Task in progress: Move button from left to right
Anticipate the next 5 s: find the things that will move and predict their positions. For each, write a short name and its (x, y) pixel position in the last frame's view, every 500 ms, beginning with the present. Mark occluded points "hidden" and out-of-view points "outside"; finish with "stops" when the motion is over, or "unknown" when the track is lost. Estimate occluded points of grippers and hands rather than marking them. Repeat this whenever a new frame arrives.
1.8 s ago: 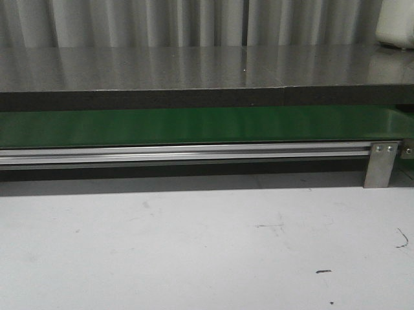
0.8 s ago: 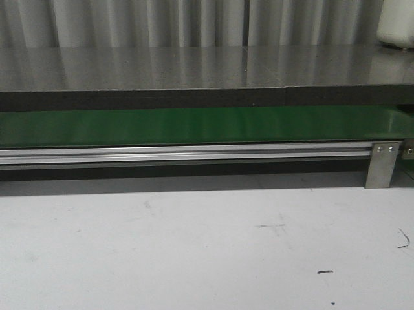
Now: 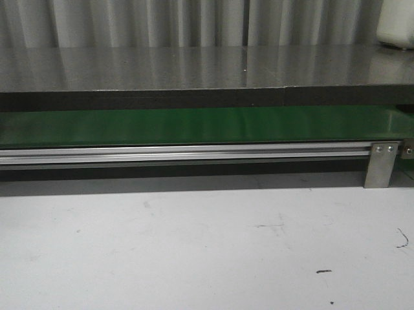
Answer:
black push button with orange cap: hidden hidden (1, 115) (17, 117) (41, 117) (70, 117) (99, 116) (127, 116) (156, 116) (186, 115) (215, 114)

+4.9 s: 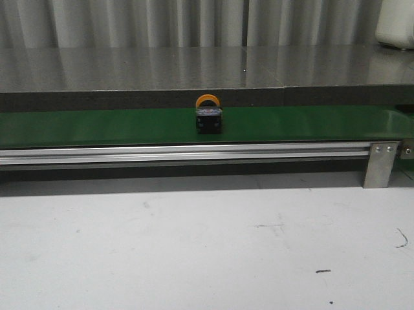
black push button with orange cap: (209, 114) (237, 114) (267, 113) (295, 112) (324, 111) (354, 111) hidden hidden hidden hidden hidden

